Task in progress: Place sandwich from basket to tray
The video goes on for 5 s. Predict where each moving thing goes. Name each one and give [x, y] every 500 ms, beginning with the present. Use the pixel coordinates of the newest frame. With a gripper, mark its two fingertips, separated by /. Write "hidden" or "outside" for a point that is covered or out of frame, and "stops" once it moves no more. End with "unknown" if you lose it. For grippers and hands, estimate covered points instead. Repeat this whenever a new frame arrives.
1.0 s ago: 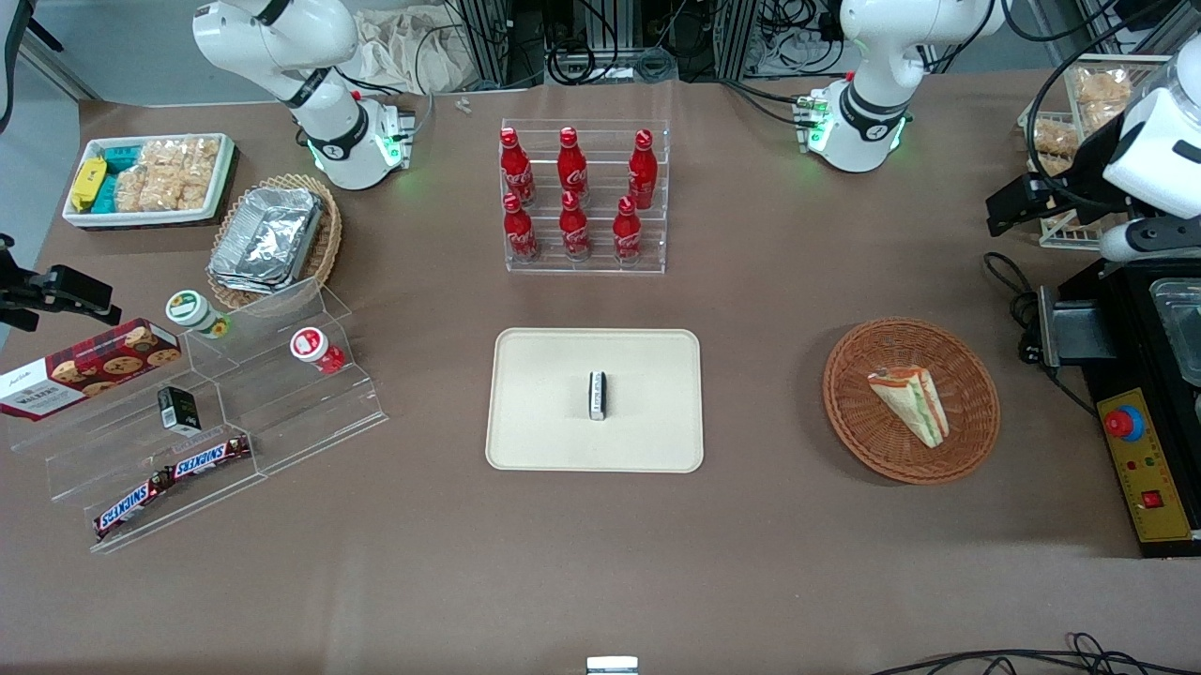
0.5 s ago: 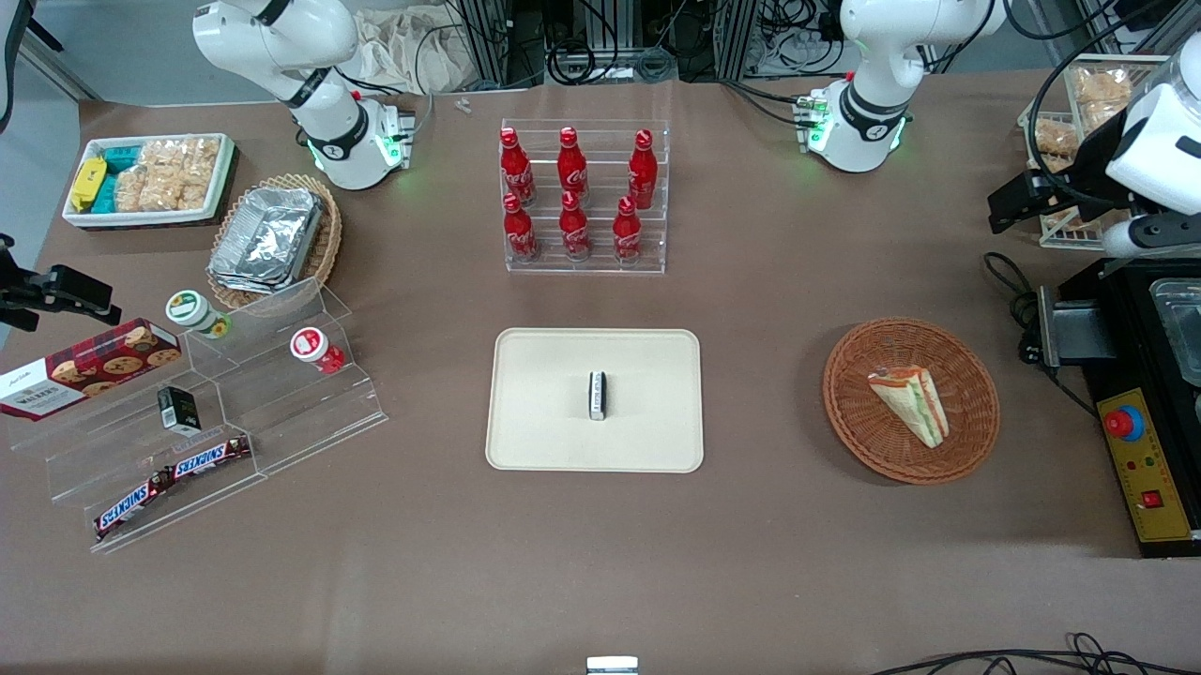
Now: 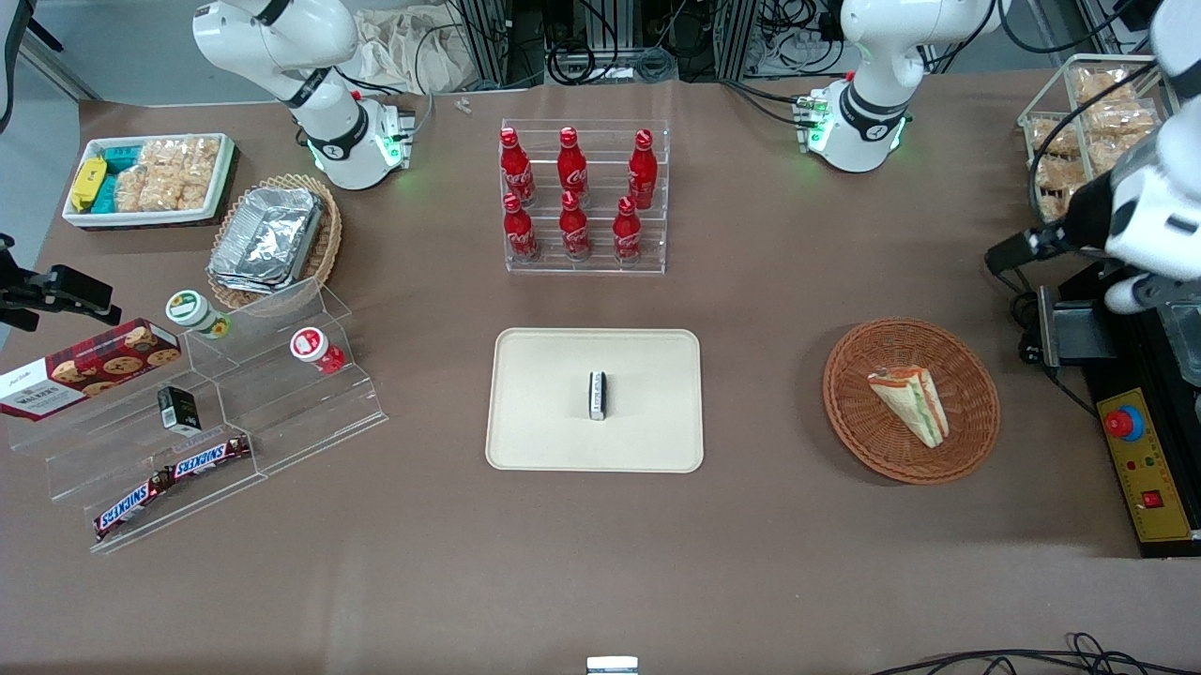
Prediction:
wrapped triangular sandwich: [912, 403] [912, 403] [912, 403] [912, 403] [919, 405] [912, 353] [775, 352] [701, 380] [684, 393] stops
gripper: [995, 281]/[1062, 259] [934, 355]/[981, 327] [905, 398]/[944, 368] [899, 410]/[933, 383] [912, 408]/[926, 397] [913, 351]/[924, 345] [762, 335]/[774, 335] [690, 367]/[701, 369] [678, 387]/[688, 388] [674, 390]/[687, 391] [661, 399]/[708, 400]

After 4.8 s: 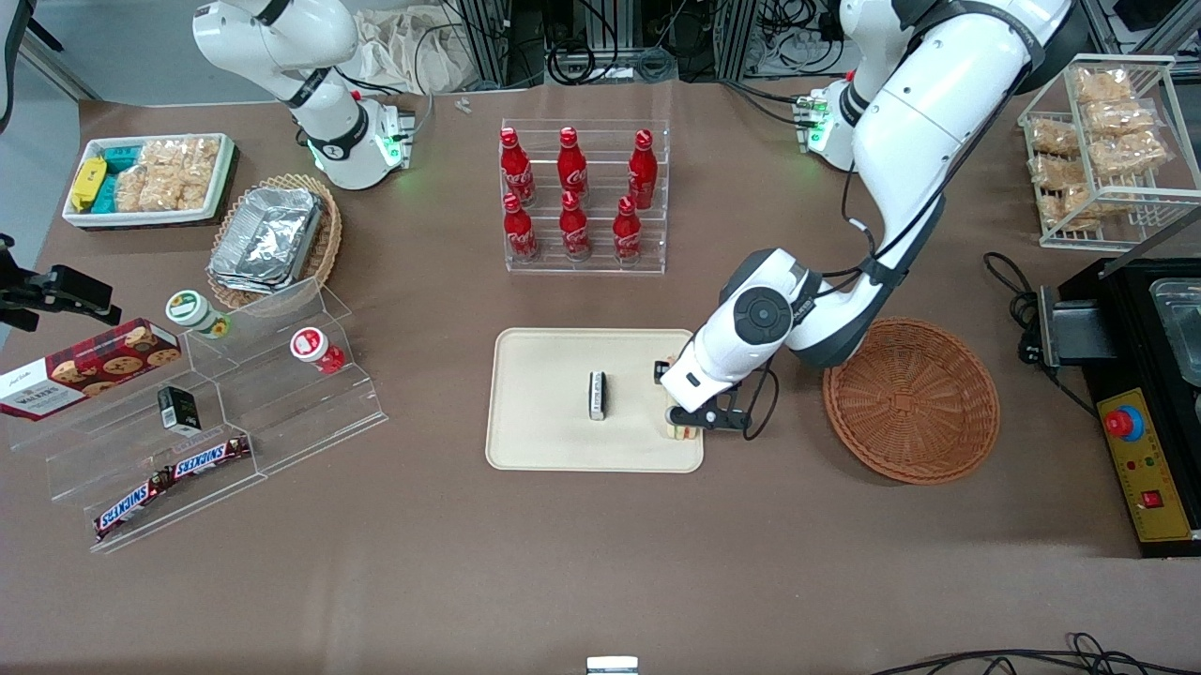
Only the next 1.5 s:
gripper: [666, 392]/[696, 394] [709, 403]/[765, 398] [846, 343]/[912, 335] [1016, 247]/[1092, 238]

